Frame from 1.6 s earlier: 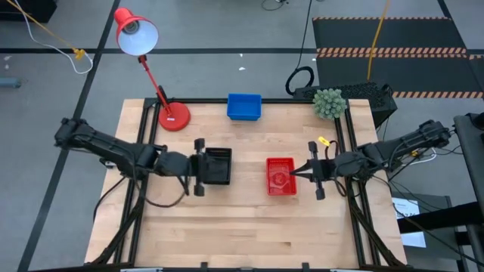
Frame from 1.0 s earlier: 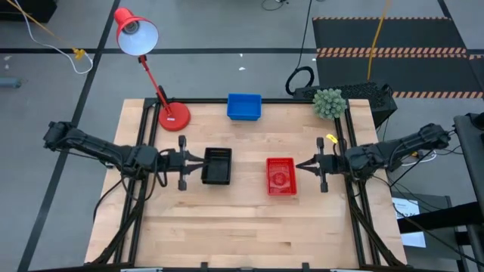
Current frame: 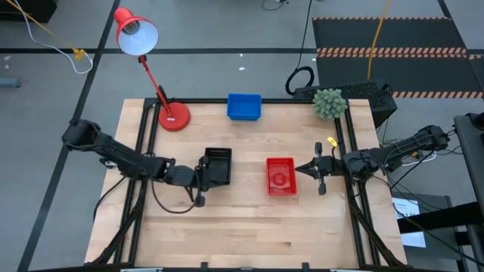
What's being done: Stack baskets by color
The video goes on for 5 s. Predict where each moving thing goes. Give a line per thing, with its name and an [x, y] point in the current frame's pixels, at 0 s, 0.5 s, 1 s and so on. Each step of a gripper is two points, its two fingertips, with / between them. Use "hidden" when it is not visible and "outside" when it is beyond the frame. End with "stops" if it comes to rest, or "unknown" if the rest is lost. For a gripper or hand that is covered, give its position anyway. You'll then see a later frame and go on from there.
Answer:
robot's left gripper: [223, 185]/[223, 185] [224, 187]/[224, 188] [225, 190]/[225, 190] [225, 187]/[225, 187] [225, 186]/[225, 186] [225, 186]/[225, 187] [211, 181]/[211, 182] [203, 176]/[203, 176] [202, 176]/[202, 176] [202, 178]/[202, 178] [203, 172]/[203, 173]
robot's right gripper: [295, 169]/[295, 169] [295, 169]/[295, 169] [295, 169]/[295, 169] [295, 169]/[295, 169] [295, 169]/[295, 169] [295, 169]/[295, 169] [296, 176]/[296, 176] [297, 178]/[297, 178] [303, 177]/[303, 177] [311, 175]/[311, 175] [304, 164]/[304, 164]

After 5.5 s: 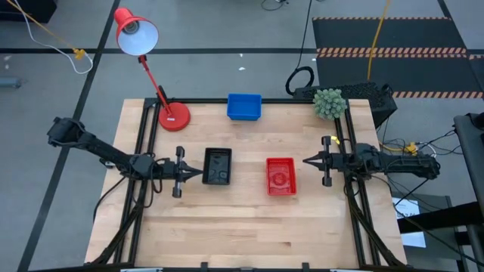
robot's left gripper: [203, 172]/[203, 173] [198, 171]/[198, 171] [194, 164]/[194, 164] [192, 164]/[192, 164] [188, 164]/[188, 164] [189, 167]/[189, 167] stops

